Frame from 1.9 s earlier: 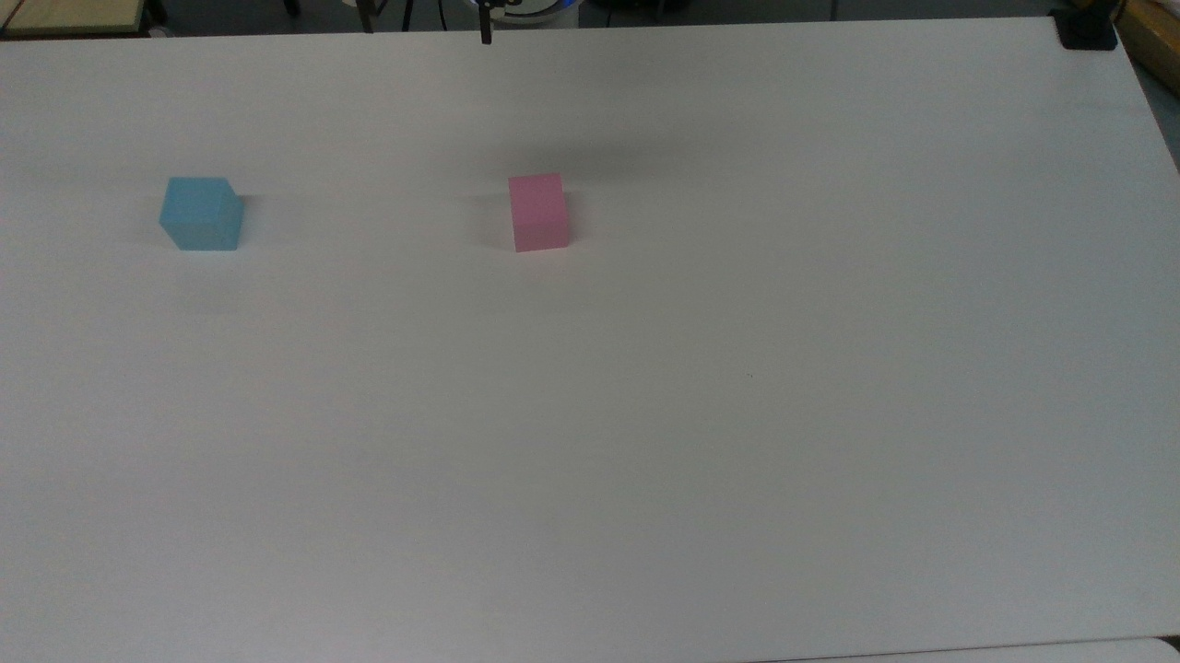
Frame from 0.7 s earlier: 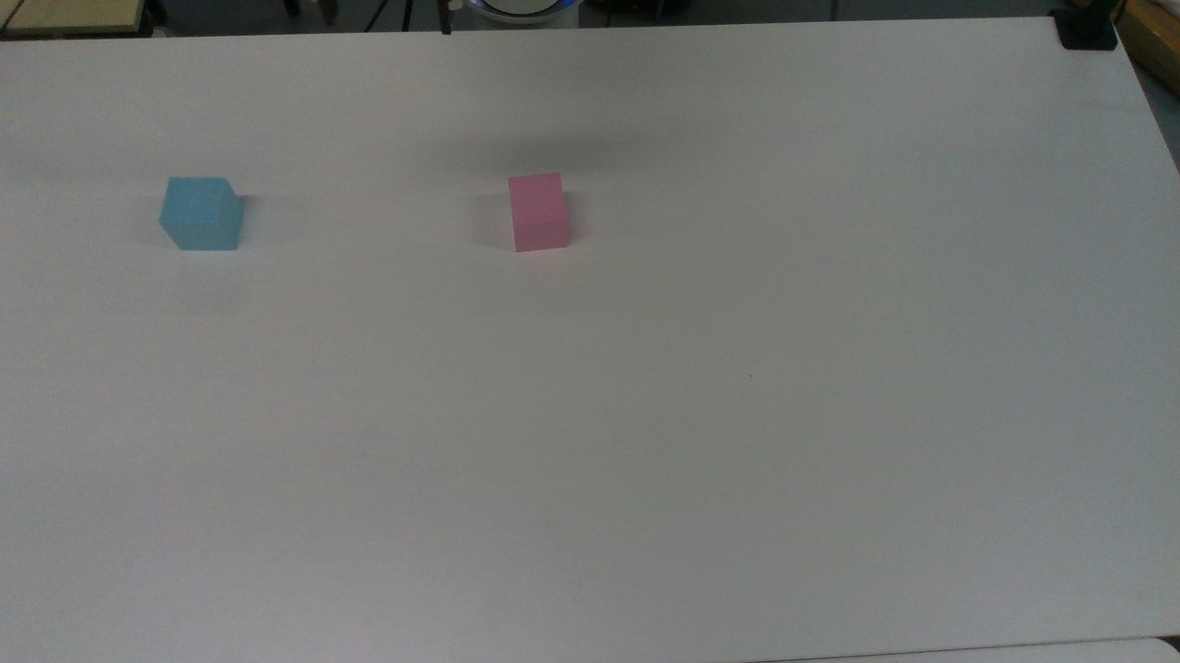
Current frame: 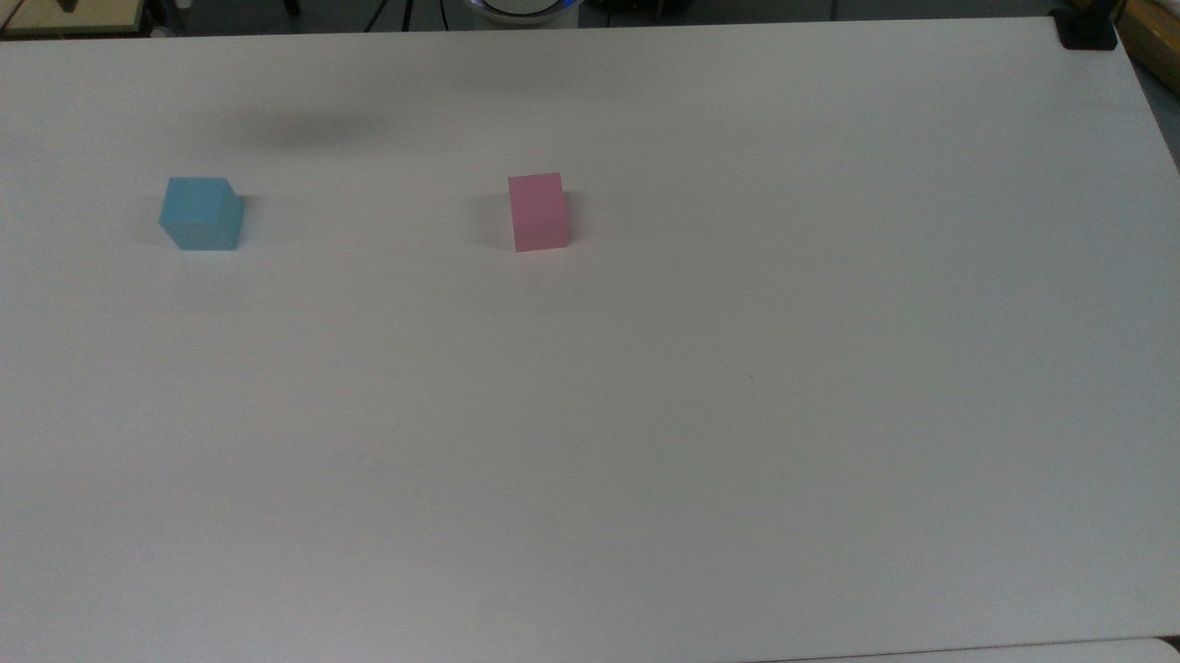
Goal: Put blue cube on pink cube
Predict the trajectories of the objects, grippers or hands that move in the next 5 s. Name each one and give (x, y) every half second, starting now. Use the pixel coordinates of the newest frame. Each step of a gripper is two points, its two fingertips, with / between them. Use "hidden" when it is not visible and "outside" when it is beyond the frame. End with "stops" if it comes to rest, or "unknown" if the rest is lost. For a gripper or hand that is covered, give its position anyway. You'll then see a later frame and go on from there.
blue cube: (203, 214) (203, 214) (203, 214) (203, 214) (203, 214) (203, 214) (198, 212) (151, 153) (134, 62) (270, 81) (397, 84)
black two-finger gripper: (68, 9)/(181, 28) (36, 33)/(147, 52) (89, 119)/(187, 132) (129, 164)/(220, 173) (157, 196)/(242, 204) (168, 213)/(248, 222) (165, 216)/(230, 223) (117, 154)/(189, 164) (90, 65)/(177, 76) (224, 87)/(314, 98) (353, 93)/(443, 101)

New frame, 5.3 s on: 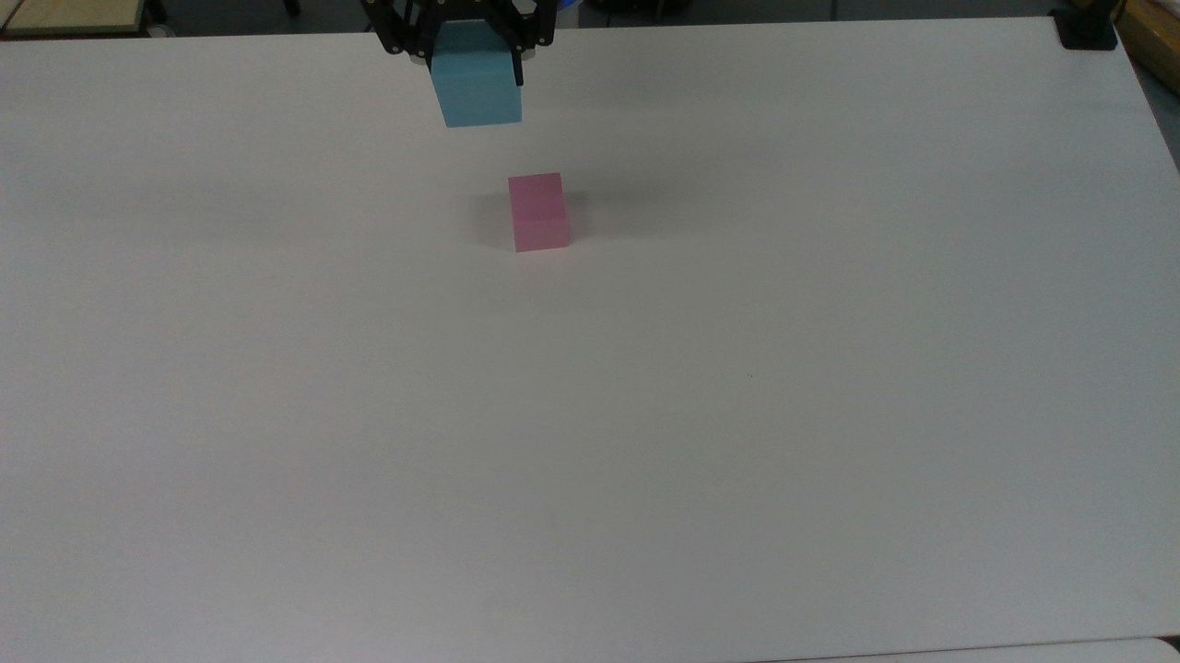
blue cube: (474, 72) (490, 47) (529, 21) (531, 90) (525, 155) (525, 172) stops
black two-finger gripper: (433, 83)/(520, 85) (449, 56)/(533, 55) (488, 27)/(566, 20) (496, 102)/(567, 97) (492, 165)/(558, 166) (492, 181)/(558, 182) (496, 188)/(561, 187) (496, 190)/(562, 188) (489, 187)/(571, 185) (495, 186)/(580, 184) (491, 170)/(578, 168)

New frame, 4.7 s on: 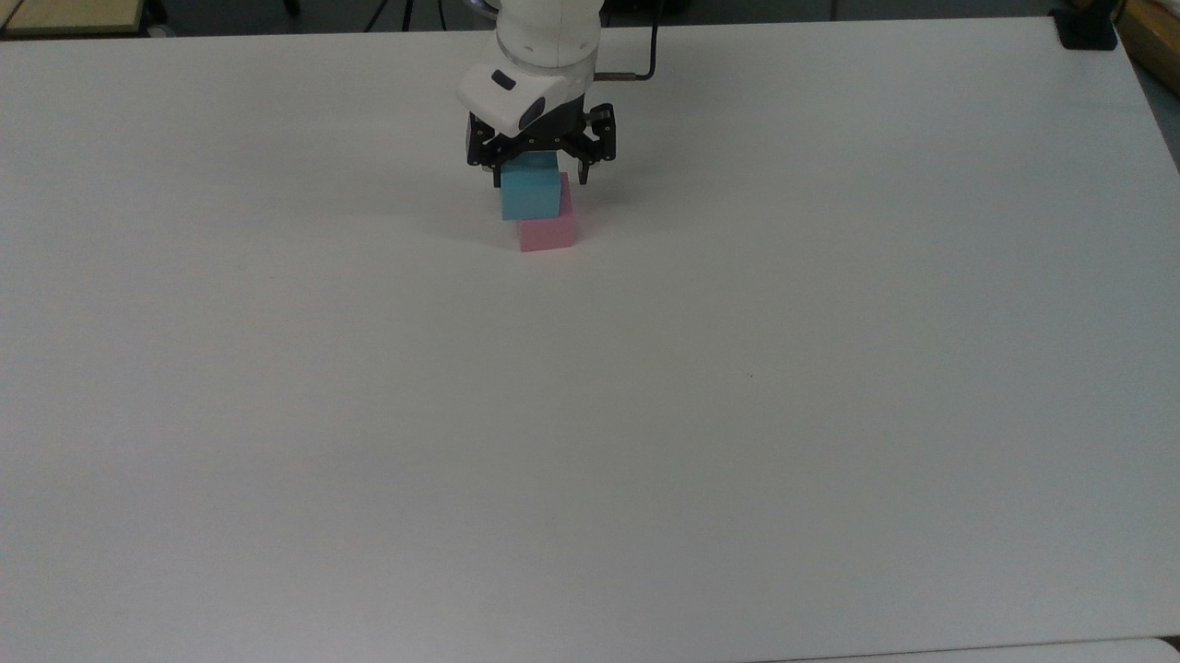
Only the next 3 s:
black two-finger gripper: (498, 186)/(583, 184) (488, 162)/(576, 160) (472, 117)/(568, 117) outside outside (479, 11)/(592, 11) (468, 18)/(583, 18)

